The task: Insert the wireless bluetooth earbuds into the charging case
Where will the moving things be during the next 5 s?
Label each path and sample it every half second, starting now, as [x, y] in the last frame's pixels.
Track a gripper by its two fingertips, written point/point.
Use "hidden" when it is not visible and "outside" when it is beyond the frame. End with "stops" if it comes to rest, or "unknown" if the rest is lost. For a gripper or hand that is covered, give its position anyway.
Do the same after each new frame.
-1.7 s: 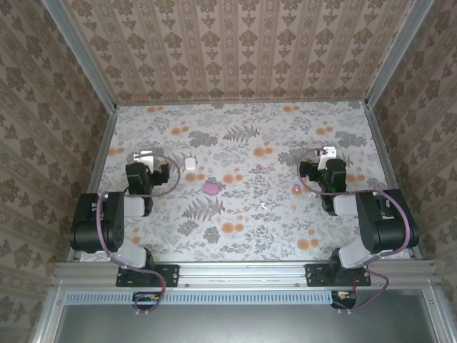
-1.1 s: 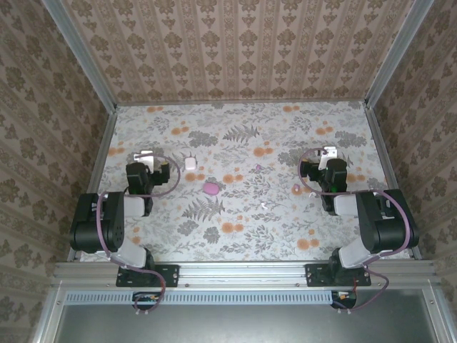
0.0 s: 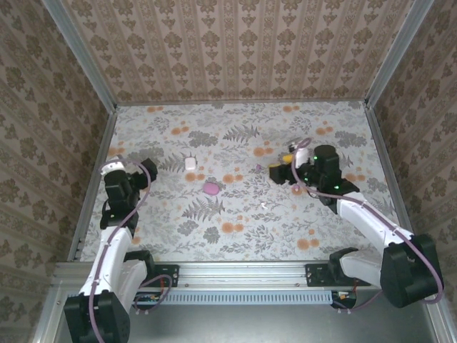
purple earbud charging case: [211, 189] [211, 189] [211, 189] [211, 189] [210, 189] [210, 189] [209, 188] [208, 188] [213, 182] [227, 167] [239, 166]
robot's left gripper: [125, 174]/[146, 161] [149, 184]/[164, 172] [157, 176]/[170, 166] [159, 169]/[174, 164] [152, 169]/[170, 164] [146, 170]/[165, 165] [145, 171]/[164, 165] [145, 173]/[164, 166] [146, 174]/[165, 167] [173, 163]/[189, 167] [214, 161]/[226, 162]
robot's right gripper: [269, 166]/[283, 158] [231, 193]/[238, 179] [223, 194]/[230, 180] [217, 191]/[225, 177] [215, 191]/[221, 177] [214, 195]/[219, 182] [212, 199]/[216, 187] [211, 197]/[214, 187] [212, 198]/[215, 190] [227, 176]/[230, 168] [238, 175]/[241, 166]

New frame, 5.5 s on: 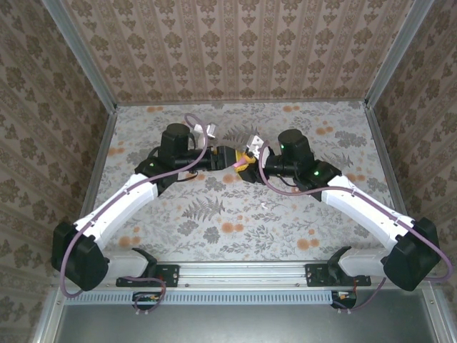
purple earbud charging case: [239, 161] [239, 156] [238, 153] [239, 151] [238, 152] [236, 154] [235, 156] stops
robot's left gripper: [232, 158]/[240, 157] [235, 155]/[238, 154] [235, 152]/[237, 151] [235, 151]/[237, 149] [234, 150]/[236, 149] [218, 146]/[229, 150] [213, 155]/[221, 171] [223, 157]/[227, 174] [227, 156]/[231, 169] stops
robot's right gripper: [235, 168]/[239, 159] [235, 166]/[240, 153] [235, 166]/[242, 149] [235, 159]/[241, 146] [235, 158]/[240, 147] [237, 160]/[241, 151] [237, 165]/[238, 156] stops

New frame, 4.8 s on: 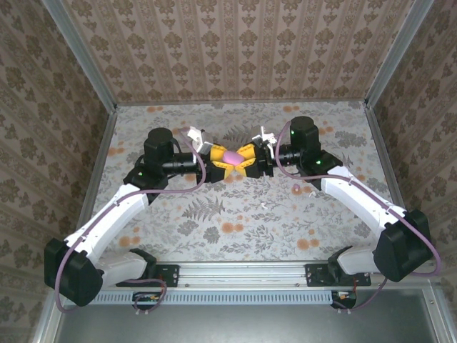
purple earbud charging case: [233, 158] [233, 159] [234, 159] [233, 157] [227, 149] [227, 143] [231, 145] stops
robot's left gripper: [231, 156]/[233, 168] [231, 157]/[233, 167] [231, 158]/[233, 167] [230, 157]/[232, 165] [220, 146]/[225, 154] [222, 141]/[227, 149] [228, 145]/[232, 153] [228, 144]/[232, 152] [229, 146]/[233, 153] stops
robot's right gripper: [236, 166]/[236, 157] [236, 167]/[235, 158] [236, 167]/[236, 158] [238, 169]/[240, 153] [243, 156]/[249, 143] [241, 149]/[248, 142] [238, 148]/[245, 142] [239, 152]/[246, 145] [240, 147]/[248, 140] [243, 140]/[252, 134] [250, 128]/[262, 125]

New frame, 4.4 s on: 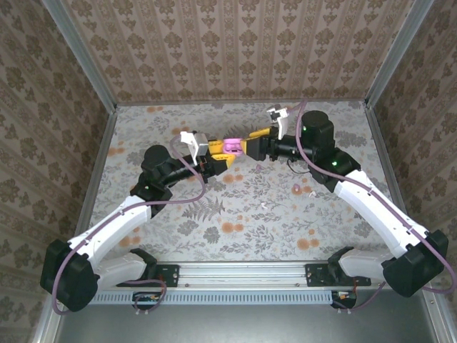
robot's right gripper: [242, 142]/[251, 136] [246, 134]/[257, 129] [251, 144]/[261, 134] [240, 154]/[248, 145] [240, 141]/[249, 133] [239, 139]/[249, 131] [242, 144]/[251, 136] [238, 136]/[243, 140] [231, 136]/[234, 143] stops

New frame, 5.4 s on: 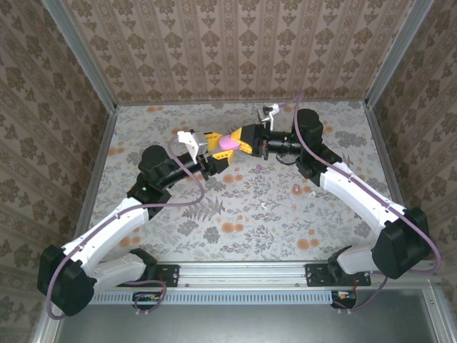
robot's left gripper: [225, 139]/[233, 151] [225, 139]/[233, 152] [226, 139]/[234, 152] [227, 140]/[234, 152] [227, 141]/[233, 151] [229, 142]/[234, 151] [229, 142]/[234, 151] [229, 141]/[235, 150] [231, 145]/[236, 154] stops
robot's right gripper: [232, 137]/[233, 141] [232, 136]/[232, 140] [232, 136]/[232, 140] [232, 137]/[233, 141] [232, 137]/[233, 141] [242, 142]/[246, 145] [242, 151]/[248, 150] [240, 148]/[247, 149] [240, 142]/[246, 144] [241, 137]/[248, 141] [250, 136]/[257, 137]

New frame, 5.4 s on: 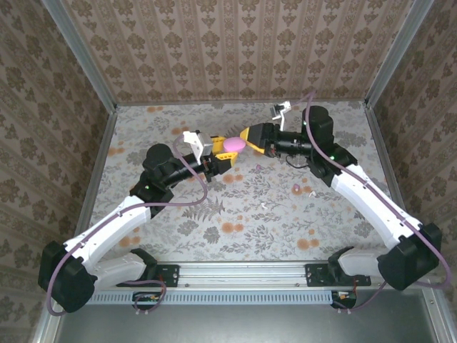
robot's right gripper: [241, 136]/[246, 141] [234, 138]/[236, 145] [234, 139]/[235, 143] stops

